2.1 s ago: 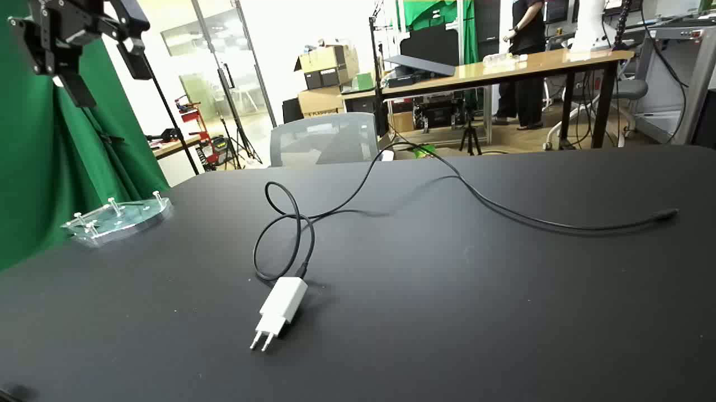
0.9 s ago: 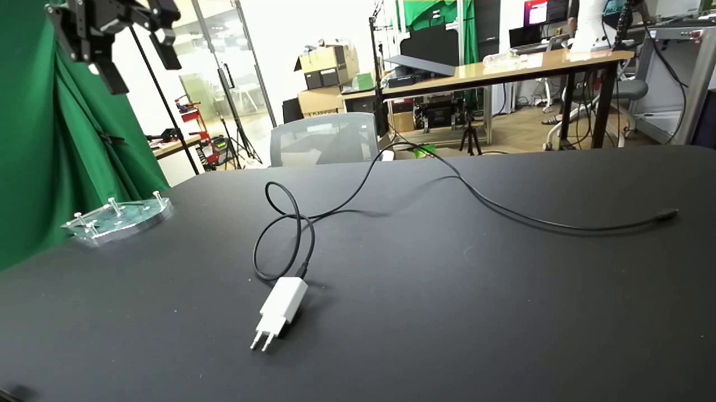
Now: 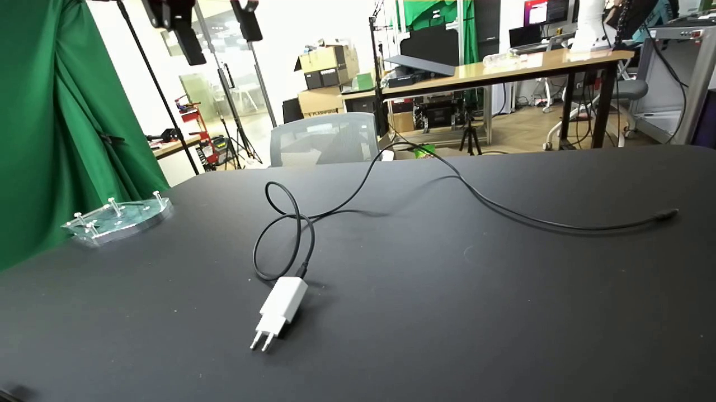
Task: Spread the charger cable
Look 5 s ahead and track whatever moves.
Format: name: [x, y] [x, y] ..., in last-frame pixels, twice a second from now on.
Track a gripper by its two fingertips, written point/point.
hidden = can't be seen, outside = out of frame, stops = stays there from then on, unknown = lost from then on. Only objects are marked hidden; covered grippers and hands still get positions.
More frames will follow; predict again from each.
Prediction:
gripper: [255, 40]/[202, 63] [359, 34]/[305, 54] [402, 52]/[361, 61] [411, 60]/[373, 67] [415, 78]/[381, 79] [426, 111]/[396, 110] [411, 126]/[383, 126] [409, 143]/[383, 142] [410, 150]/[384, 149] [405, 156]/[390, 155] [394, 151]/[392, 151]

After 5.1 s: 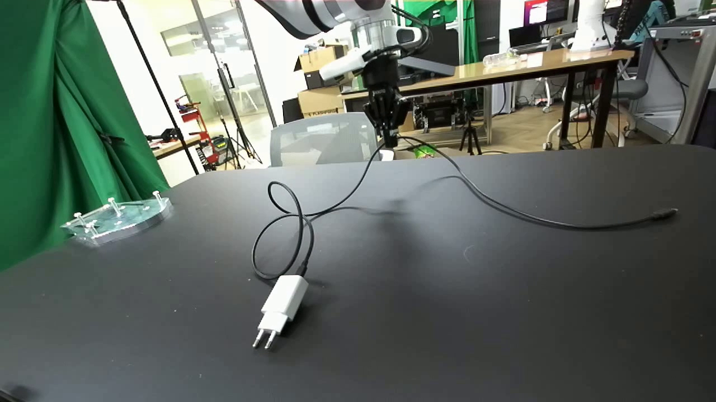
black cable with white charger plug: [369, 226] [347, 223] [324, 220] [314, 217] [319, 208] [308, 199] [285, 201] [288, 229] [292, 257] [305, 277] [322, 295]
gripper: [393, 148]/[392, 148] [378, 132]/[376, 132] [316, 134]/[315, 135] [307, 129]/[306, 130] [321, 106]/[321, 107] [301, 61]/[301, 62] [245, 65]/[245, 66] [202, 107]/[202, 108] [248, 144]/[248, 145] [266, 196]/[265, 195] [297, 228]/[296, 227]

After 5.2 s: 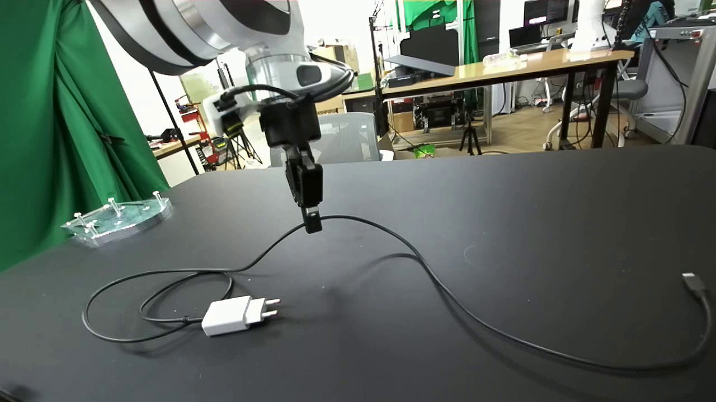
gripper: [315, 231]/[314, 230] [324, 234]/[320, 232] [309, 199]/[296, 198] [285, 121]/[259, 138] [315, 95]/[294, 109] [312, 96]/[291, 110] [331, 123]/[322, 120] [373, 188]/[375, 164] [385, 210]/[400, 180] [379, 233]/[393, 208] [381, 232]/[386, 222]

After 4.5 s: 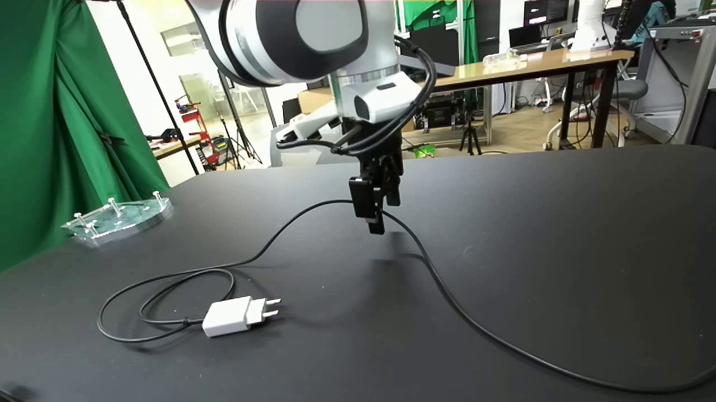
black cable with white charger plug: [332, 299] [332, 298] [331, 288] [321, 275] [279, 258] [245, 257] [230, 277] [216, 296] [208, 310] [210, 312] [214, 311]
gripper: [379, 233]/[394, 206] [381, 233]/[387, 221] [380, 216]/[380, 215] [341, 187]/[341, 186] [285, 162]/[284, 162] [233, 169]/[231, 170] [222, 196]/[218, 197] [226, 223]/[221, 225] [257, 238]/[252, 240] [266, 246]/[262, 248] [292, 253]/[290, 255]

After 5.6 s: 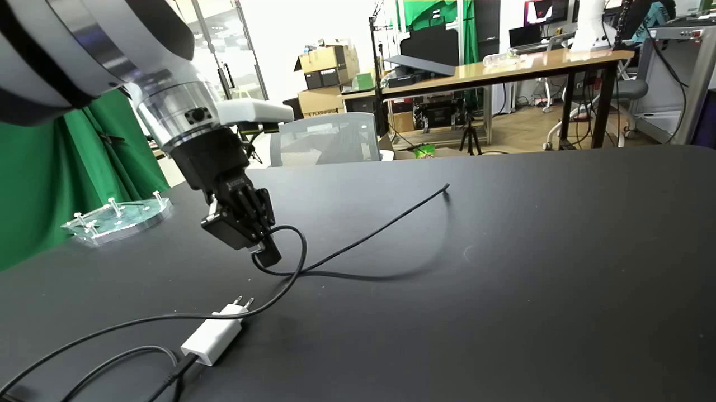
gripper: [273, 261]/[272, 262] [273, 254]/[261, 268] [260, 217]/[223, 244] [227, 182]/[166, 206] [292, 142]/[230, 162] [315, 142]/[251, 161] [369, 159]/[305, 174] [406, 171]/[343, 182] [422, 172]/[366, 178] [467, 196]/[417, 193] [472, 200]/[434, 193]

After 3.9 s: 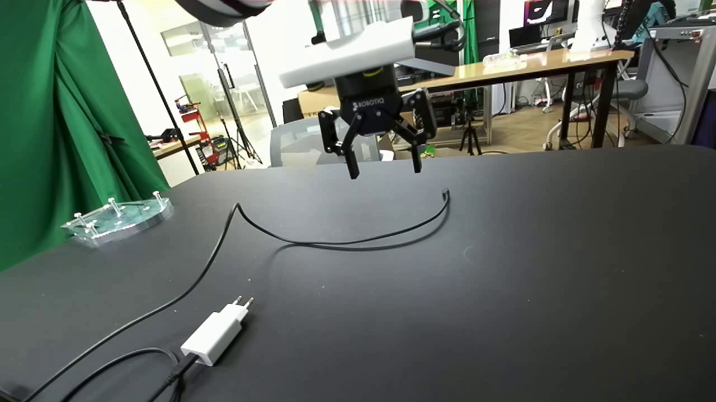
black cable with white charger plug: [215, 301] [215, 301] [215, 301] [215, 301] [214, 301] [213, 301] [210, 300] [199, 297] [189, 294] [182, 293] [181, 297]
gripper: [416, 170]/[359, 177] [463, 193]/[412, 192] [473, 199]/[433, 193] [460, 208]/[432, 201] [461, 213]/[428, 209] [450, 212]/[432, 211] [442, 198]/[438, 198] [428, 175]/[425, 176] [381, 180]/[378, 181] [345, 187]/[340, 188] [334, 229]/[327, 230]

